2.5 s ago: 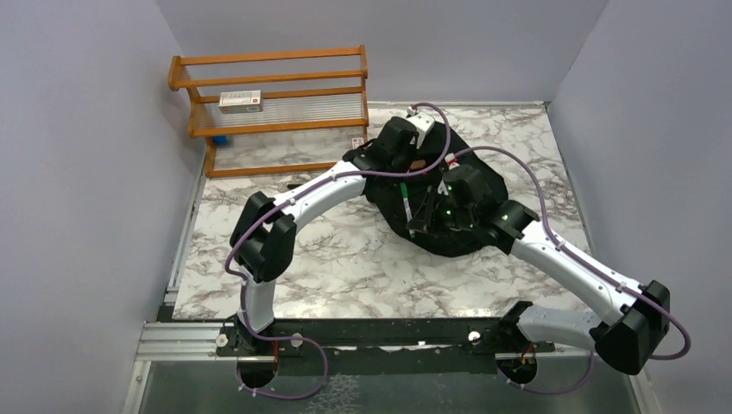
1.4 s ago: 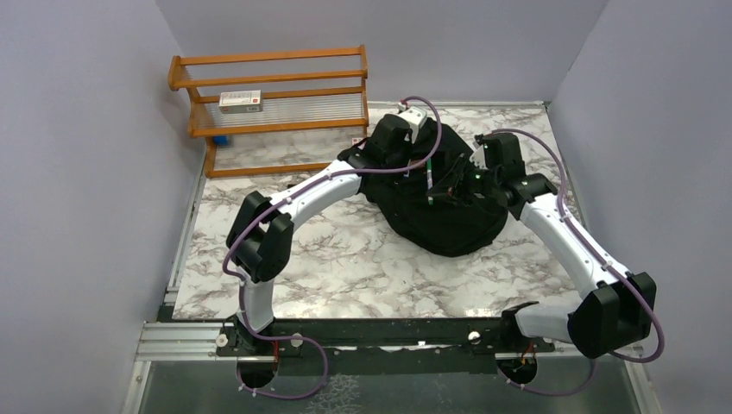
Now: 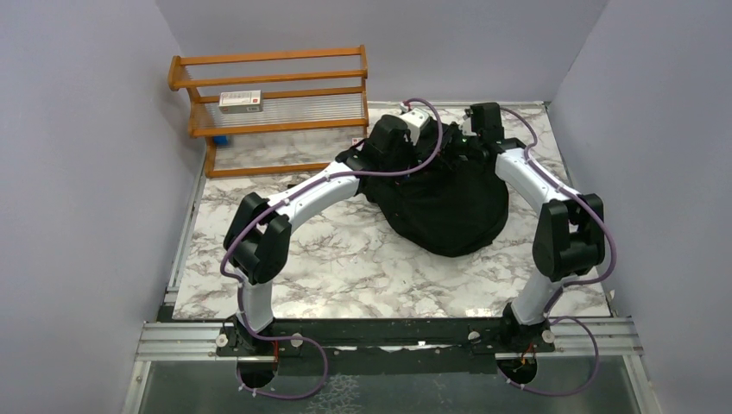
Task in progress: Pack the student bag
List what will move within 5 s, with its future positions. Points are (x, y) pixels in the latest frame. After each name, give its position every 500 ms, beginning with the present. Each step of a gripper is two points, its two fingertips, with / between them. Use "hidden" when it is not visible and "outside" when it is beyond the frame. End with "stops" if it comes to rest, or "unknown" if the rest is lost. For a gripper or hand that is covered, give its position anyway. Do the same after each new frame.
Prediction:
left gripper: (428, 137)/(432, 142) (417, 145)/(421, 150) (404, 153)/(407, 159) (391, 162)/(393, 168) (379, 171)/(380, 177) (366, 179)/(366, 186) (361, 185)/(361, 192) (364, 187)/(365, 193) (368, 189)/(369, 195) (371, 190)/(373, 197) (375, 192)/(377, 198)
right gripper: (443, 145)/(445, 152) (433, 150)/(437, 157) (423, 158)/(428, 164) (414, 165)/(420, 172) (404, 172)/(412, 179) (394, 179)/(404, 186) (390, 182)/(400, 189) (392, 181)/(402, 188) (394, 180)/(404, 186) stops

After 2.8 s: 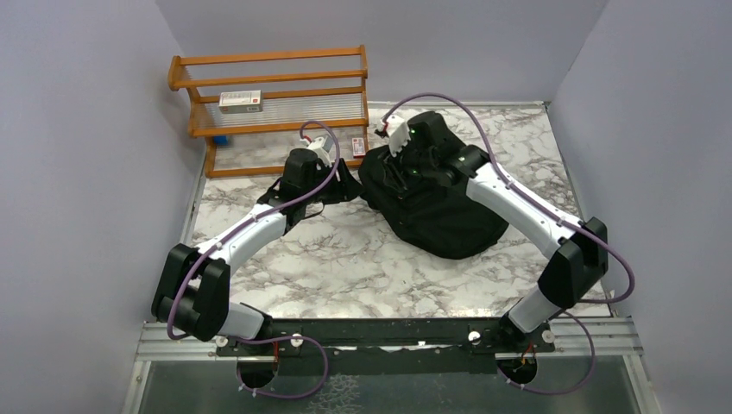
left gripper: (359, 184)/(359, 191) (363, 186)/(363, 193) (366, 188)/(367, 194) (370, 190)/(371, 196) (373, 191)/(375, 197) (377, 193)/(379, 199) (380, 195)/(383, 201) (384, 197)/(387, 202) (387, 199)/(391, 204) (391, 201)/(395, 205) (395, 202)/(399, 207)
right gripper: (389, 183)/(399, 190) (391, 182)/(401, 188) (393, 180)/(403, 187) (396, 179)/(405, 186) (398, 178)/(406, 184) (400, 177)/(408, 183) (402, 175)/(410, 182) (405, 174)/(412, 180) (407, 173)/(414, 179) stops

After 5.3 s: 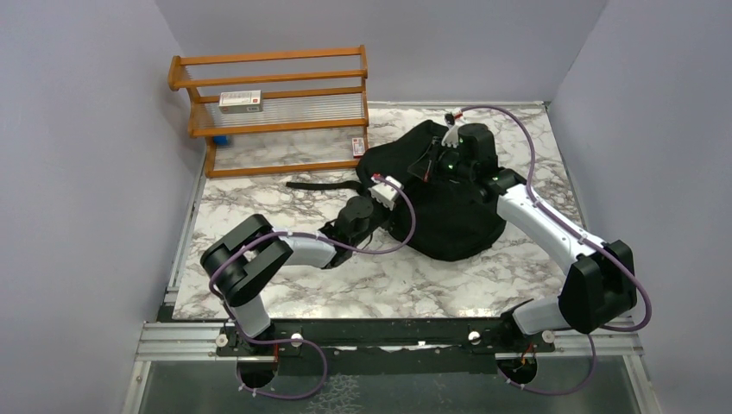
black backpack: (436, 192) (435, 195) (434, 198) (433, 200) (432, 203) stops
left gripper: (397, 204)/(401, 208) (390, 205)/(393, 212) (382, 207)/(384, 216) (375, 209)/(375, 219) (368, 211)/(367, 223) (360, 213)/(358, 227) (353, 215)/(350, 231) (349, 216)/(344, 233) (352, 214)/(347, 233) (358, 212)/(351, 233) (380, 211)/(380, 222)
right gripper: (413, 169)/(419, 175) (404, 175)/(409, 181) (394, 181)/(400, 187) (385, 188)/(391, 193) (376, 194)/(382, 199) (366, 200)/(373, 205) (357, 206)/(364, 211) (355, 208)/(362, 213) (374, 200)/(382, 205) (392, 192)/(401, 197) (390, 187)/(396, 192)

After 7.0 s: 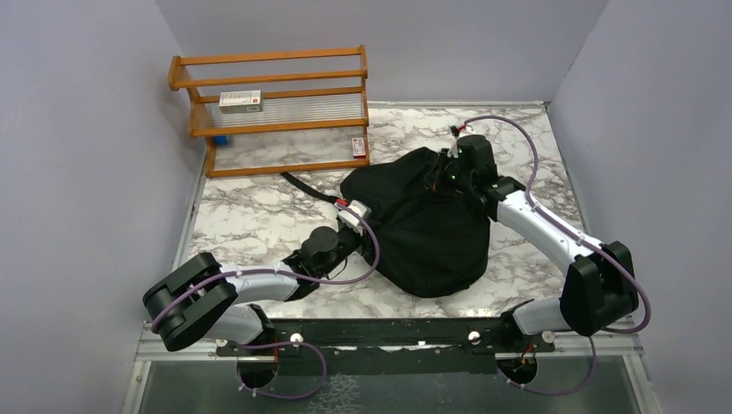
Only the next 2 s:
left gripper: (368, 231)/(373, 236) (368, 231)/(373, 236) (375, 222)/(380, 229) (362, 183)/(368, 205) (333, 179)/(340, 209)
right gripper: (429, 183)/(433, 188) (447, 188)/(452, 191) (455, 182)/(460, 186) (457, 168)/(473, 182) (460, 176)/(482, 197)

